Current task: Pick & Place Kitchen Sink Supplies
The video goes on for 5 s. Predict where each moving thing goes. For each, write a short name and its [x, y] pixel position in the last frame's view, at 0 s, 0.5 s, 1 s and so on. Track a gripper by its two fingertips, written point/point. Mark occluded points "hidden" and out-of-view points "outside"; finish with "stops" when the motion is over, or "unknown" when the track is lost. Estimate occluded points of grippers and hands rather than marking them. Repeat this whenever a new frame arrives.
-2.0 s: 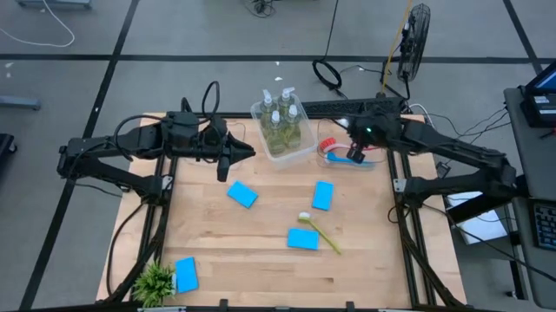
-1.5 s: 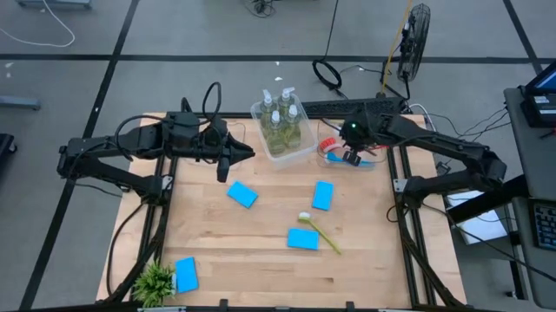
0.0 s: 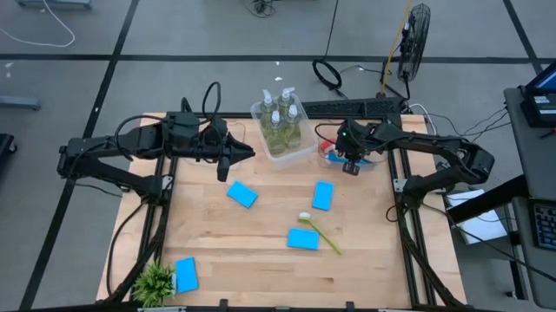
robot's left gripper: [254, 149]/[255, 153] [254, 149]/[255, 153] [254, 150]/[255, 153] [254, 150]/[254, 154] [253, 150]/[254, 154] [251, 153]/[252, 157] [251, 162]/[251, 166] [240, 162]/[239, 167] [234, 171]/[232, 176] [226, 179]/[224, 185] [225, 183]/[223, 188]
robot's right gripper: [347, 155]/[347, 154] [347, 156]/[348, 151] [337, 158]/[339, 153] [338, 197]/[336, 193] [331, 210]/[329, 206] [325, 228]/[322, 224] [323, 225]/[323, 221] [331, 246]/[332, 241] [329, 242]/[330, 237] stops

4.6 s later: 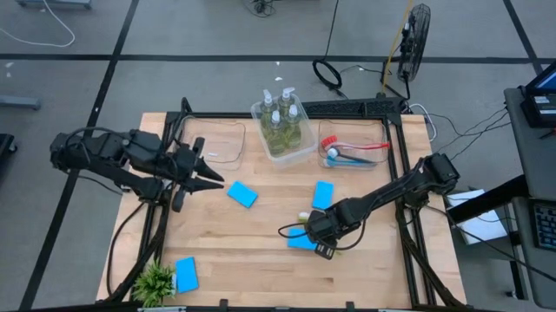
green dish brush: [319, 231] [319, 231] [318, 220] [318, 206] [322, 197] [328, 188] [334, 179] [347, 155] [353, 143] [351, 146] [350, 150]
robot's left gripper: [226, 181]/[224, 186] [225, 183]/[223, 188] [225, 180]/[224, 186] [226, 180]/[224, 185] [226, 179]/[225, 184] [227, 177]/[225, 183] [228, 172]/[227, 177] [228, 166]/[228, 171] stops
robot's right gripper: [327, 241]/[330, 232] [327, 239]/[331, 233] [333, 232]/[334, 231] [319, 215]/[319, 215] [335, 217]/[334, 217] [374, 230]/[373, 229] [331, 191]/[331, 190] [353, 156]/[353, 155] [361, 139]/[361, 139] [359, 146]/[360, 145] [362, 150]/[362, 150]

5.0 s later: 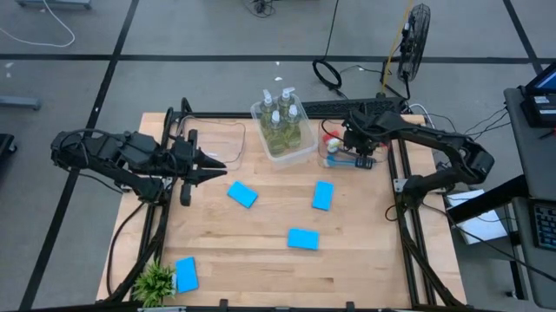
blue sponge: [322, 195] [322, 195] [322, 195] [322, 195] [322, 195] [322, 195] [322, 195] [322, 195] [321, 194] [318, 192] [307, 188]
robot's left gripper: [228, 166]/[227, 172] [228, 166]/[227, 172] [227, 172]/[226, 177] [227, 176]/[226, 181] [222, 180]/[221, 185] [219, 182]/[218, 187] [219, 179]/[219, 184] [219, 179]/[219, 183] [219, 179]/[219, 184] [219, 177]/[219, 182] [224, 176]/[223, 180]
robot's right gripper: [362, 150]/[362, 150] [361, 152]/[362, 147] [347, 155]/[349, 150] [342, 179]/[347, 177] [333, 186]/[341, 185] [332, 191]/[339, 193] [329, 195]/[337, 197] [325, 199]/[333, 201] [328, 195]/[331, 196] [325, 195]/[325, 195] [302, 191]/[302, 191]

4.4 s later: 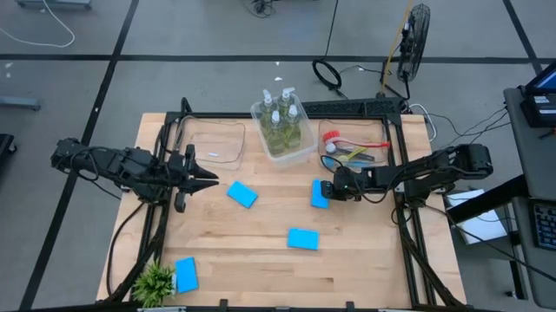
blue sponge: [321, 193] [309, 189] [298, 185] [289, 176] [284, 158] [285, 150] [285, 148] [284, 147] [283, 146] [277, 144] [258, 140]
robot's left gripper: [219, 178]/[219, 183] [221, 175]/[220, 180] [237, 172]/[236, 176] [243, 165]/[244, 169] [253, 169]/[254, 174] [264, 156]/[269, 168] [274, 149]/[281, 160] [275, 144]/[283, 154] [281, 148]/[283, 152] [283, 151]/[283, 151] [258, 142]/[258, 142]
robot's right gripper: [328, 195]/[328, 195] [305, 192]/[305, 192] [298, 185]/[298, 185] [291, 180]/[291, 180] [290, 157]/[290, 157] [292, 146]/[292, 146] [291, 146]/[291, 146] [291, 147]/[291, 147] [290, 148]/[290, 148] [290, 151]/[291, 150] [302, 154]/[305, 148]

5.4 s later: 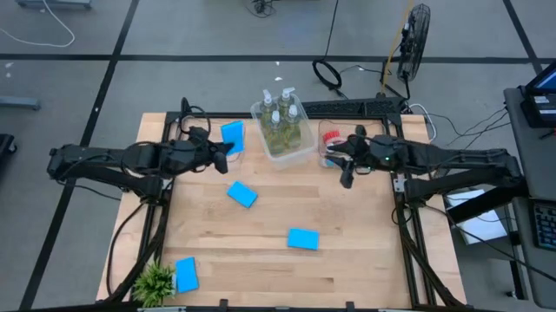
blue sponge: [232, 138] [227, 142] [214, 141] [202, 138] [198, 137] [197, 137] [198, 139] [200, 142] stops
robot's left gripper: [234, 143]/[234, 143] [227, 150]/[228, 150] [215, 147]/[215, 147] [199, 140]/[200, 140] [196, 142]/[197, 142] [196, 142]/[196, 142] [193, 141]/[199, 142] [192, 142]/[199, 143] [205, 150]/[211, 149] [225, 174]/[229, 172] [231, 202]/[235, 200]
robot's right gripper: [324, 155]/[327, 148] [342, 158]/[345, 153] [348, 161]/[351, 157] stops

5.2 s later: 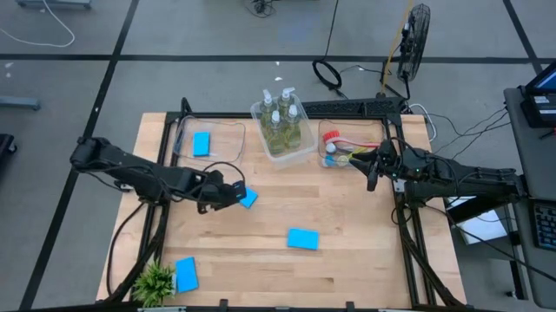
blue sponge: [242, 194] [242, 194] [244, 194] [246, 196] [248, 209] [259, 211] [281, 209] [275, 207] [270, 215] [237, 163] [215, 120]
robot's left gripper: [234, 203]/[239, 201] [235, 201]/[243, 197] [236, 202]/[247, 194] [239, 206]/[243, 203] [242, 218]/[242, 218] [250, 218]/[250, 218] [279, 211]/[279, 211] [278, 210]/[277, 210] [266, 218]/[266, 218] [232, 169]/[232, 169] [209, 125]/[209, 125]

